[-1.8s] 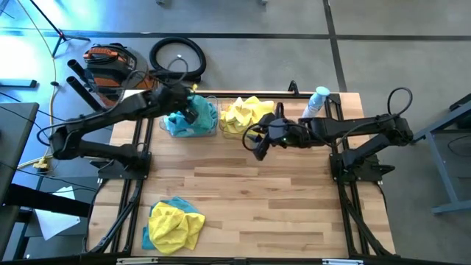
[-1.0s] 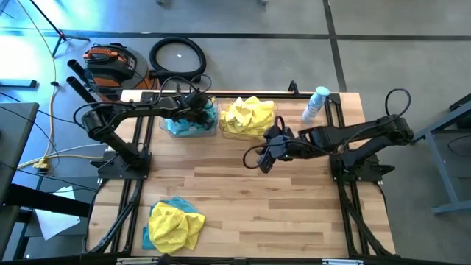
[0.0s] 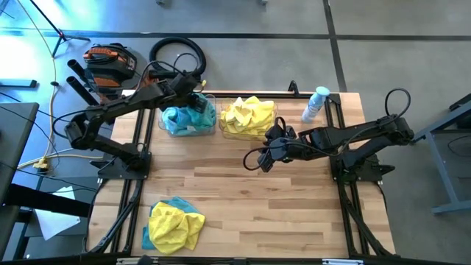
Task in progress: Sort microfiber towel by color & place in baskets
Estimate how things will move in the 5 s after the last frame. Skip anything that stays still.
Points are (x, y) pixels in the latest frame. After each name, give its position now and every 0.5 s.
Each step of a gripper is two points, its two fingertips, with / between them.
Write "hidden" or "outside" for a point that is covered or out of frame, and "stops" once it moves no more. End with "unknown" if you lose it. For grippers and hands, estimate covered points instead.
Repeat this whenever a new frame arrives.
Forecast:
robot's left gripper: (192, 97)/(197, 99) (189, 113)/(193, 116) (190, 113)/(193, 117) (194, 106)/(198, 109) (200, 118)/(204, 121) (198, 110)/(202, 112) (194, 125)/(198, 126) (199, 161)/(203, 162) (188, 190)/(194, 192) (170, 216)/(176, 218) (173, 222)/(176, 223)
robot's right gripper: (258, 149)/(263, 144) (258, 149)/(263, 144) (258, 149)/(263, 144) (258, 149)/(263, 144) (258, 149)/(263, 144) (263, 149)/(268, 144) (261, 161)/(265, 155) (276, 171)/(279, 166) (282, 169)/(285, 164) stops

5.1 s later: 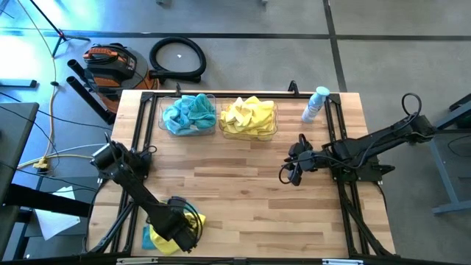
yellow microfiber towel: (175, 228) (190, 201) (218, 140) (229, 108) (246, 114) (252, 109) (251, 112) stops
robot's left gripper: (174, 222)/(175, 222) (190, 194)/(190, 194) (212, 138)/(212, 138) (229, 90)/(229, 90) (253, 103)/(253, 103) (253, 85)/(253, 85) (244, 112)/(244, 112) (243, 122)/(243, 122) (245, 117)/(245, 118) (245, 115)/(248, 119) (239, 110)/(242, 114)
robot's right gripper: (282, 166)/(284, 162) (282, 166)/(284, 162) (282, 165)/(284, 161) (281, 160)/(284, 156) (281, 155)/(285, 152) stops

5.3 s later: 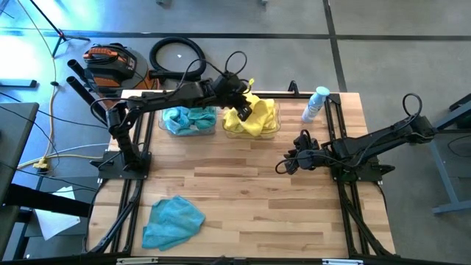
teal microfiber towel: (171, 224) (171, 224) (171, 224) (171, 224) (171, 224) (171, 224) (172, 224) (186, 201) (194, 140) (189, 111) (185, 115)
robot's left gripper: (246, 98)/(249, 103) (250, 114)/(253, 118) (249, 112)/(253, 116) (242, 105)/(247, 108) (225, 155)/(230, 159) (184, 206)/(190, 210) (169, 219)/(176, 221) (187, 207)/(187, 207) (197, 137)/(197, 137) (176, 100)/(176, 100) (185, 113)/(185, 113)
robot's right gripper: (284, 156)/(288, 153) (284, 155)/(288, 152) (285, 155)/(289, 152) (285, 157)/(289, 154) (286, 157)/(290, 153) (290, 157)/(293, 153) (290, 157)/(293, 153) (289, 156)/(293, 152) (289, 150)/(293, 146) (290, 142)/(295, 140) (292, 137)/(297, 135)

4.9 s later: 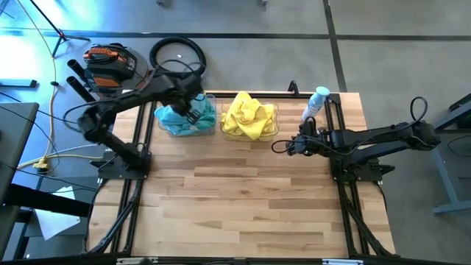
robot's left gripper: (183, 109)/(183, 109) (194, 114)/(194, 114) (193, 112)/(196, 114) (180, 98)/(184, 99) (185, 122)/(189, 122) (186, 113)/(190, 114) (191, 102)/(195, 103) (197, 114)/(201, 115) (191, 102)/(195, 103) (207, 124)/(208, 124) (208, 157)/(208, 157)

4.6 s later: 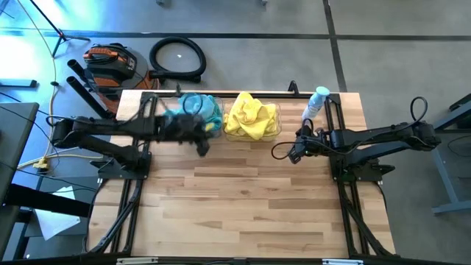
robot's left gripper: (212, 132)/(212, 132) (204, 157)/(204, 157) (192, 156)/(192, 156) (186, 155)/(186, 155) stops
robot's right gripper: (293, 145)/(297, 142) (293, 145)/(297, 142) (292, 145)/(297, 142) (291, 145)/(295, 142) (291, 144)/(295, 141) (292, 146)/(294, 143) (286, 160)/(286, 160) (294, 166)/(294, 166) (294, 166)/(294, 166) (297, 159)/(297, 159) (296, 160)/(296, 160)

